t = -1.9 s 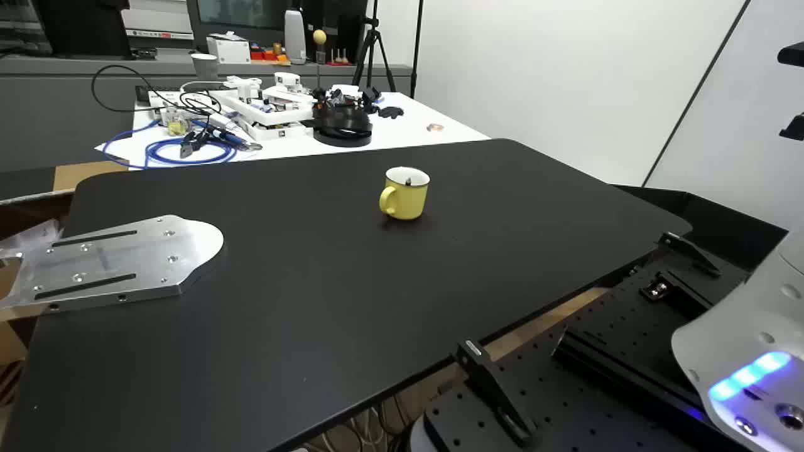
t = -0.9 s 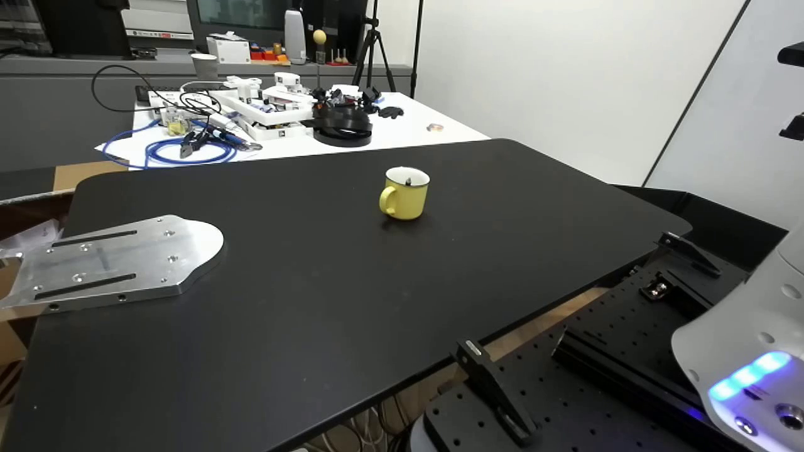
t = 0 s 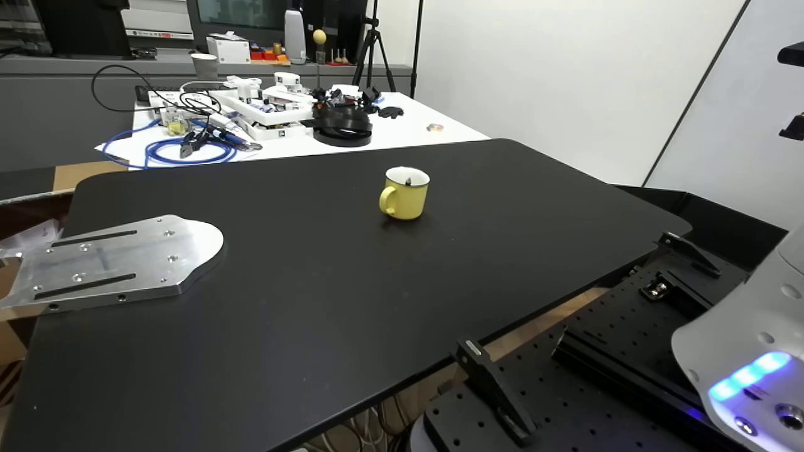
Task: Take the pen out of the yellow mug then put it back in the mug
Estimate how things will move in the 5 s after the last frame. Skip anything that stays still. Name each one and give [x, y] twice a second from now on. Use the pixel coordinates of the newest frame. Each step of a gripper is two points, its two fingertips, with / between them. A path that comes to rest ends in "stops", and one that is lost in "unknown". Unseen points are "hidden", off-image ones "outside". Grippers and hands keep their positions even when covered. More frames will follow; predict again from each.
gripper: outside outside [456, 12]/[414, 26] [434, 64]/[390, 72] [423, 105]/[383, 107] [431, 131]/[391, 131] [440, 147]/[399, 147] [438, 155]/[395, 153] [439, 158]/[396, 157] [439, 158]/[396, 157] [438, 170]/[395, 168]

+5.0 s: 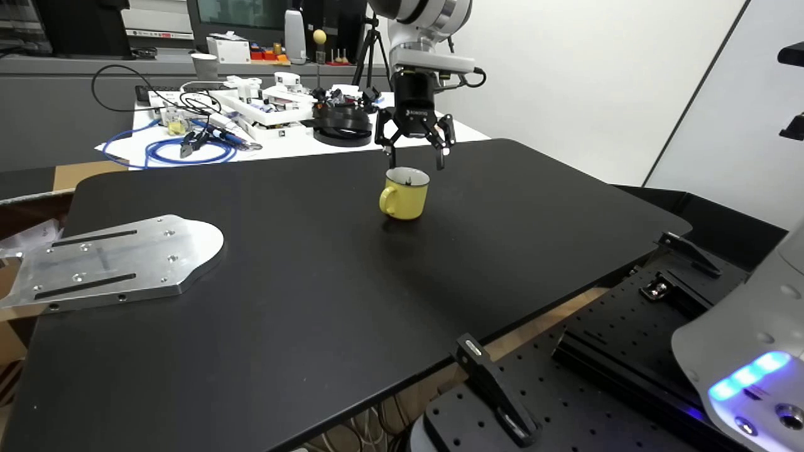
black and white pen: [404, 196] [404, 196] [404, 196] [404, 196] [404, 196] [403, 191] [409, 158] [436, 140] [466, 150] [480, 168] [482, 185]
gripper: [438, 170]/[395, 168] [432, 174]/[390, 171] [432, 177]/[390, 174] [429, 182]/[391, 179] [419, 186]/[402, 185] [413, 182]/[407, 182] [416, 153]/[410, 152] [440, 125]/[434, 124] [476, 151]/[471, 151] [487, 181]/[482, 180] [489, 199]/[484, 198]

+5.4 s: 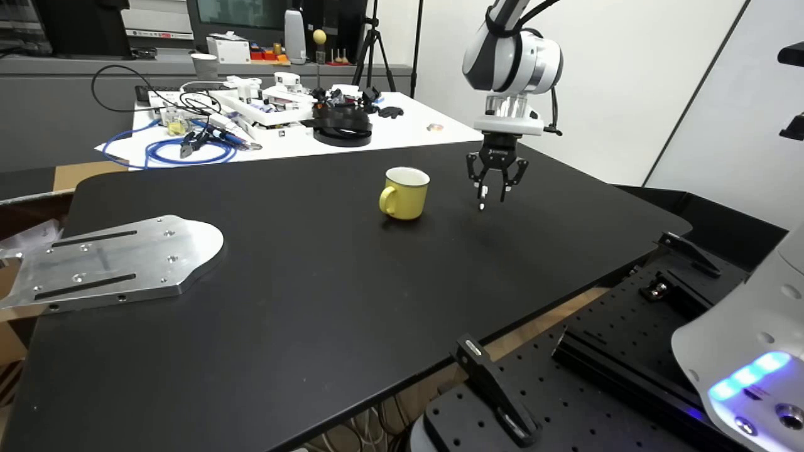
black and white pen: [484, 198] [484, 198] [485, 198] [485, 198] [483, 196] [479, 194] [474, 190] [464, 177] [446, 157] [425, 136] [413, 119]
gripper: [501, 200]/[481, 197] [516, 192]/[480, 187] [512, 190]/[479, 183] [505, 194]/[478, 187] [491, 193]/[480, 190] [488, 193]/[481, 191] [481, 190]/[475, 188] [471, 175]/[465, 174] [454, 156]/[448, 154] [430, 137]/[423, 136] [421, 124]/[413, 123]

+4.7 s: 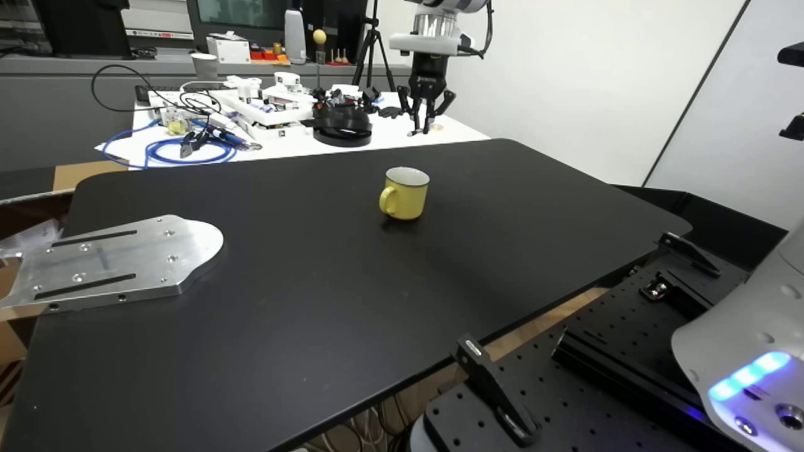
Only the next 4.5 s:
black and white pen: [418, 129] [412, 116] [409, 115] [404, 128] [403, 142] [402, 155] [404, 172] [402, 184] [397, 187] [395, 187]
gripper: [425, 134]/[418, 132] [421, 120]/[413, 119] [417, 124]/[409, 123] [409, 140]/[401, 138] [408, 156]/[400, 154] [408, 168]/[401, 166] [405, 175]/[396, 172] [412, 175]/[385, 166] [412, 161]/[377, 148] [408, 134]/[373, 120]

